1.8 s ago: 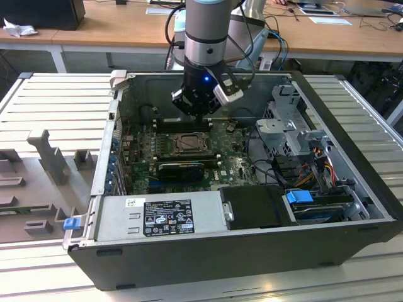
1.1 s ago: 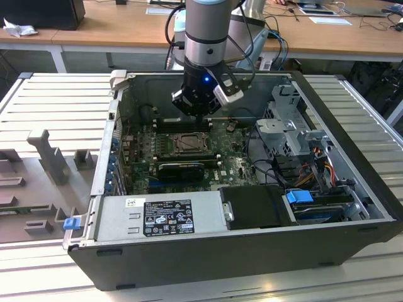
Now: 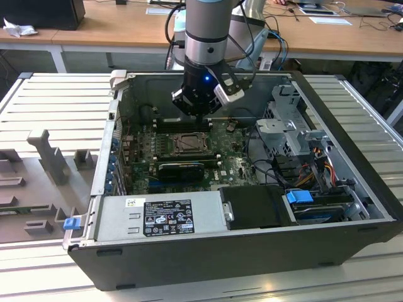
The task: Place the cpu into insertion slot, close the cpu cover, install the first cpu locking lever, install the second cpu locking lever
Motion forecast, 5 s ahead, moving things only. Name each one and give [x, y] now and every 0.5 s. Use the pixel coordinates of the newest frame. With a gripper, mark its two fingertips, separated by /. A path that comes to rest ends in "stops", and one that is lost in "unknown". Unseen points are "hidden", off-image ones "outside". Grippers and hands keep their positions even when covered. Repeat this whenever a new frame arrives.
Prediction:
gripper: [198, 126]/[198, 126] [198, 126]/[198, 126] [199, 129]/[198, 129] [199, 130]/[199, 130] [199, 129]/[199, 129] [199, 131]/[199, 131] [199, 136]/[199, 136] [199, 142]/[199, 143] [199, 143]/[199, 143] [197, 146]/[197, 146] [192, 146]/[192, 146]

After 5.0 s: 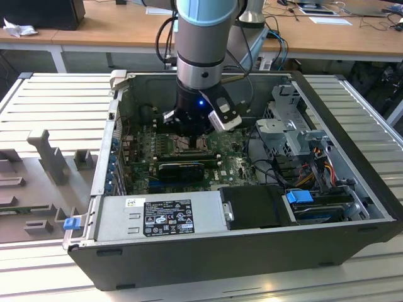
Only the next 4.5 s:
gripper: [192, 146]/[192, 146] [183, 146]/[183, 146] [182, 151]/[181, 151] [177, 152]/[176, 152] [175, 153]/[175, 153] [173, 153]/[173, 153] [172, 153]/[172, 153] [172, 153]/[172, 153] [172, 154]/[172, 154] [172, 148]/[172, 148]

